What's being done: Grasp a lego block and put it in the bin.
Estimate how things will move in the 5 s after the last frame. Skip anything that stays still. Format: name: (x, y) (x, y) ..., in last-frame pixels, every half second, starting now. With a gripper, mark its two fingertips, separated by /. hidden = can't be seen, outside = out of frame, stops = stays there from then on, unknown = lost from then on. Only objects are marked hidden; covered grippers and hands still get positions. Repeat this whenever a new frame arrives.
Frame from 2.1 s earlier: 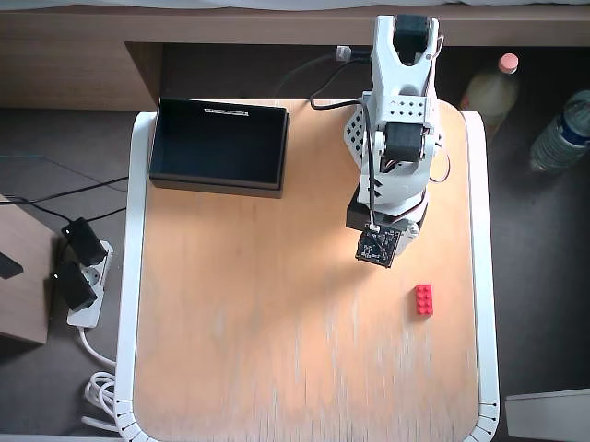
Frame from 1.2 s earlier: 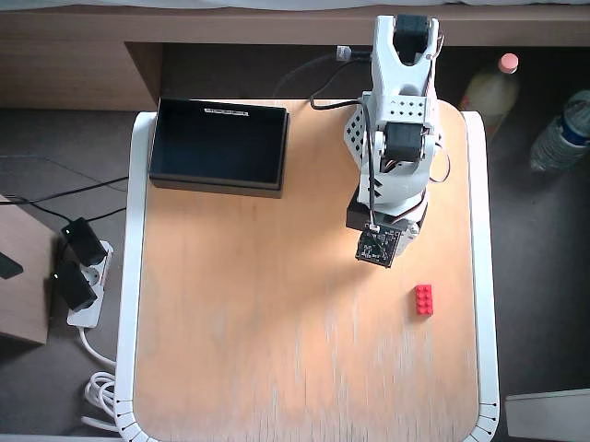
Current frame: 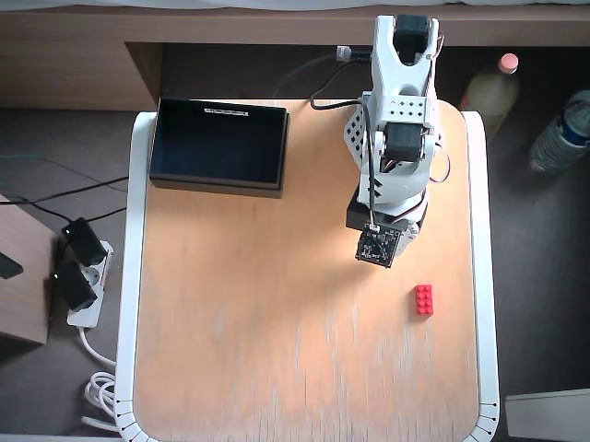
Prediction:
white robot gripper: (378, 255)/(387, 258) (378, 255)/(387, 258) (378, 256)/(388, 259) (378, 259)/(390, 259) (379, 249)/(399, 249) (392, 258)/(416, 258) (402, 266)/(430, 266) (404, 277)/(434, 277) (407, 288)/(437, 288) (409, 294)/(438, 295) (411, 298)/(436, 299)

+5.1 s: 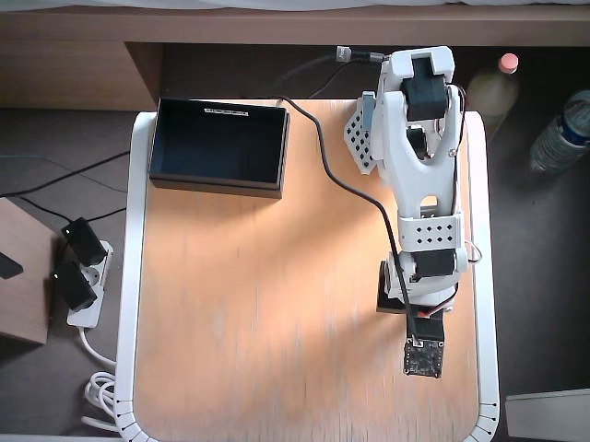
red lego block: hidden hidden hidden hidden (250, 207) (239, 170) (229, 151) (222, 146) (219, 149) hidden (218, 148)
white robot gripper: (411, 299)/(435, 300) (414, 299)/(432, 300) (393, 300)/(411, 303) (336, 282)/(354, 288) (273, 227)/(287, 241) (239, 162)/(247, 182) (230, 142)/(235, 162) (223, 136)/(226, 156) (219, 139)/(221, 161) (215, 157)/(221, 185) (248, 208)/(260, 229)

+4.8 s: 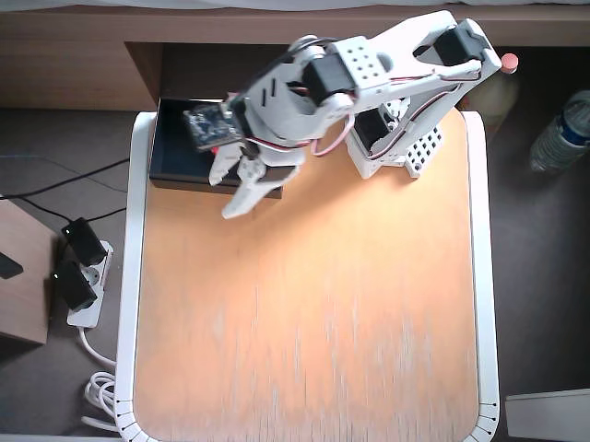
white robot gripper: (213, 183)/(225, 216) (297, 236)/(311, 243) (362, 252)/(374, 252) (374, 272)/(385, 273) (374, 263)/(385, 264) (375, 258)/(385, 260) stops

